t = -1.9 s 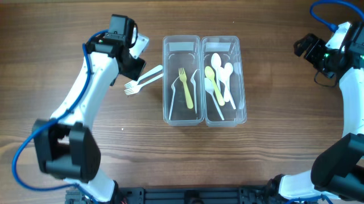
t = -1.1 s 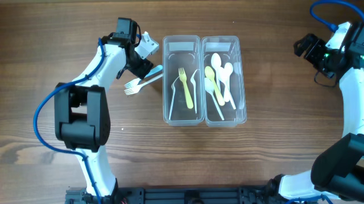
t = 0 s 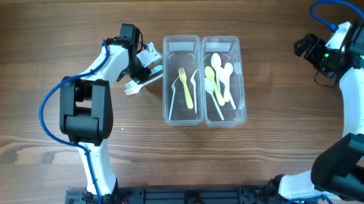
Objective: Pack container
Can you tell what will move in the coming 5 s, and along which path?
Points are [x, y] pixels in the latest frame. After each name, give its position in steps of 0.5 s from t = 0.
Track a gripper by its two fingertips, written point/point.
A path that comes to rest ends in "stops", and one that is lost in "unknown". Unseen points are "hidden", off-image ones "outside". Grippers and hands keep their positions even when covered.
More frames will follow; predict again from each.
light blue plastic fork: [143, 76] [134, 66] [177, 70] [183, 86] [182, 90] stops
white plastic fork: [143, 84] [154, 95] [154, 95] [154, 95] [154, 95] [154, 95] [153, 93] [144, 91] [135, 91] [153, 57] [182, 81]
robot's left gripper: [142, 73]/[145, 77] [134, 66]/[135, 66] [183, 60]/[184, 60] [173, 70]/[187, 70] [136, 77]/[149, 79] [145, 90]/[157, 93] [147, 93]/[156, 96] [142, 92]/[146, 92] [135, 93]/[135, 93] [146, 57]/[146, 57] [186, 79]/[189, 80]

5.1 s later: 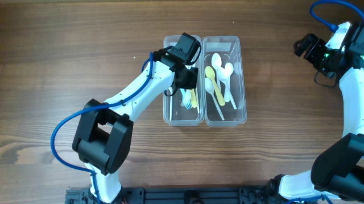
robot's left gripper: [185, 80]/[193, 81] [151, 49]/[175, 50] [121, 56]/[153, 58] [124, 47]/[156, 49] [106, 23]/[143, 23] [67, 37]/[109, 33] [61, 59]/[101, 54] [86, 98]/[118, 94] [92, 113]/[122, 109] [89, 117]/[118, 111] [89, 116]/[118, 111]

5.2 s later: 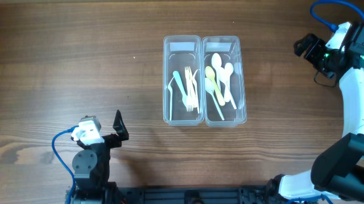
robot's right gripper: [296, 44]/[317, 59] [296, 44]/[317, 59] [285, 22]/[316, 33] [274, 55]/[311, 54] [264, 102]/[298, 99] [262, 109]/[295, 106] [268, 108]/[301, 107] stops

